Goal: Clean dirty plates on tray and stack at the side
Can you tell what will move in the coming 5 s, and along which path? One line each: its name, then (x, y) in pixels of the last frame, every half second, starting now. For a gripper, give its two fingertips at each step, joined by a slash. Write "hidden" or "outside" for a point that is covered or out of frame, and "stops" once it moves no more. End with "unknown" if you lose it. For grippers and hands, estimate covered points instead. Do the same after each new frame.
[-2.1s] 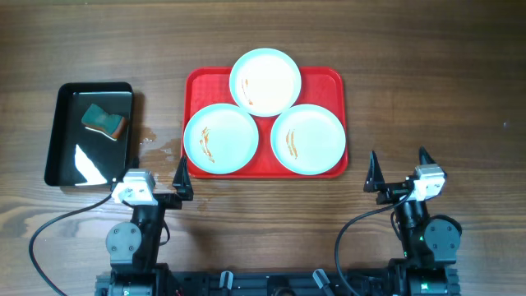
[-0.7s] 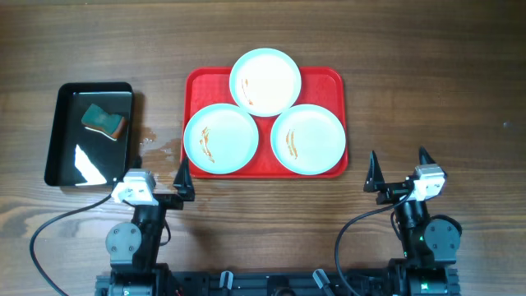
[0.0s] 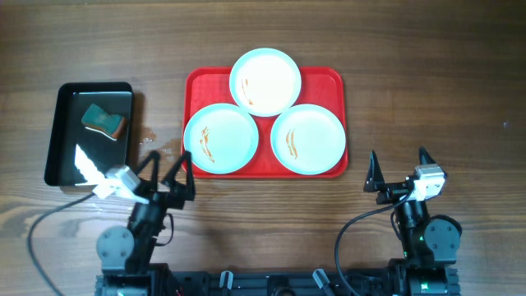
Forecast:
green and orange sponge: (104, 122) hidden hidden hidden (104, 122) (104, 122) (104, 122) (103, 122) (98, 118) (91, 113) (101, 126)
robot's left gripper: (155, 154)/(185, 156) (118, 102)/(164, 88) (98, 92)/(138, 71) (74, 81)/(109, 50) (83, 107)/(106, 83) (90, 125)/(105, 105) (100, 130)/(112, 113) (107, 123)/(108, 123) (92, 113)/(93, 113) (93, 116)/(93, 115) (84, 130)/(106, 101)

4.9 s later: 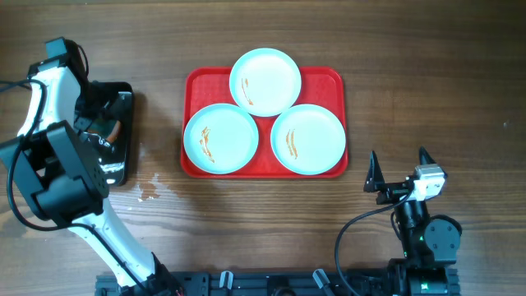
robot's left gripper: (85, 135)/(108, 105) (82, 127)/(101, 100) (92, 123)/(99, 113) (94, 119)/(94, 118) (87, 141)/(109, 111) (92, 145)/(115, 116) (98, 143)/(119, 115) (100, 144)/(120, 117) (105, 130)/(110, 123) (107, 127)/(108, 126) (90, 131)/(111, 100)

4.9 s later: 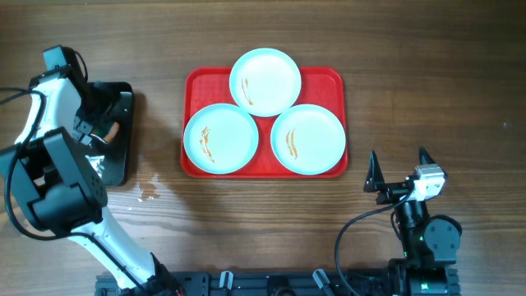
green and orange sponge: (100, 127) (100, 127) (100, 127) (102, 124) (86, 103) (94, 113) (83, 90) (85, 80) (82, 79) (80, 78) (70, 73)
robot's left gripper: (91, 134)/(112, 103) (87, 129)/(107, 101) (92, 132)/(109, 107) (103, 124)/(103, 123) (83, 106)/(83, 106) (87, 107)/(87, 107) (79, 90)/(79, 89) (89, 77)/(89, 77) (81, 80)/(81, 80) (77, 76)/(78, 76) (70, 79)/(70, 78)

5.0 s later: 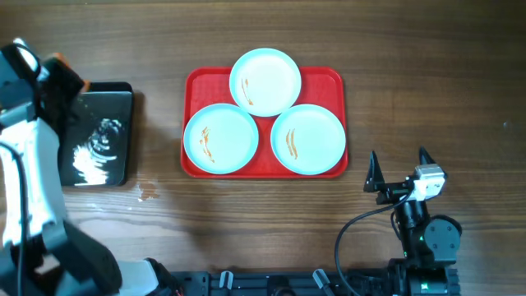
green and orange sponge: (69, 73) (57, 61) (97, 67) (170, 86) (231, 109) (231, 127) (219, 130) (214, 131) (216, 132) (213, 136) (213, 136)
robot's left gripper: (65, 75)/(65, 75) (81, 90)/(82, 90) (106, 103)/(106, 103) (124, 72)/(124, 72) (239, 112)/(239, 112) (234, 124)/(235, 124) (220, 127)/(220, 127) (219, 130)/(219, 130) (220, 130)/(220, 130) (218, 133)/(218, 133) (216, 134)/(216, 134)
robot's right gripper: (374, 152)/(419, 148) (374, 152)/(419, 148) (374, 152)/(419, 148) (374, 152)/(419, 148) (374, 152)/(419, 148) (378, 148)/(403, 144) (350, 91)/(380, 90) (308, 71)/(331, 88) (253, 99)/(288, 109) (253, 105)/(274, 111) (246, 123)/(266, 123)

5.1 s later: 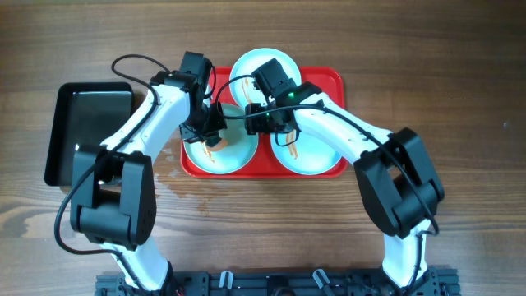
green and orange sponge: (213, 136) (213, 136) (213, 137) (222, 141) (229, 145) (225, 145) (217, 145) (218, 145) stops
robot's left gripper: (216, 134)/(216, 134) (216, 135)/(216, 135) (216, 135)/(216, 135) (228, 137)/(228, 137) (233, 141)/(234, 141) (205, 141)/(229, 139) (205, 131)/(224, 129) (213, 133)/(226, 131) (220, 136)/(220, 136) (230, 138)/(230, 138) (220, 143)/(220, 143)
robot's right gripper: (246, 126)/(266, 125) (251, 130)/(262, 130) (254, 133)/(258, 132) stops

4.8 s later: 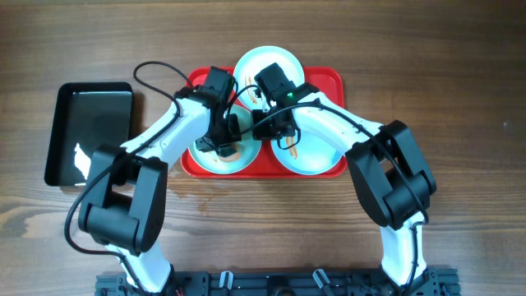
green and orange sponge: (227, 148) (211, 146) (201, 143) (220, 135) (219, 137) (201, 155) (210, 158) (220, 151) (222, 147) (203, 146) (188, 127)
robot's left gripper: (227, 142)/(227, 142) (204, 140)/(204, 140) (195, 134)/(195, 134) (223, 122)/(223, 122) (215, 132)/(215, 132) (198, 150)/(198, 150) (209, 150)/(209, 150) (223, 132)/(223, 132) (221, 142)/(221, 142) (198, 144)/(198, 144) (191, 122)/(191, 121)

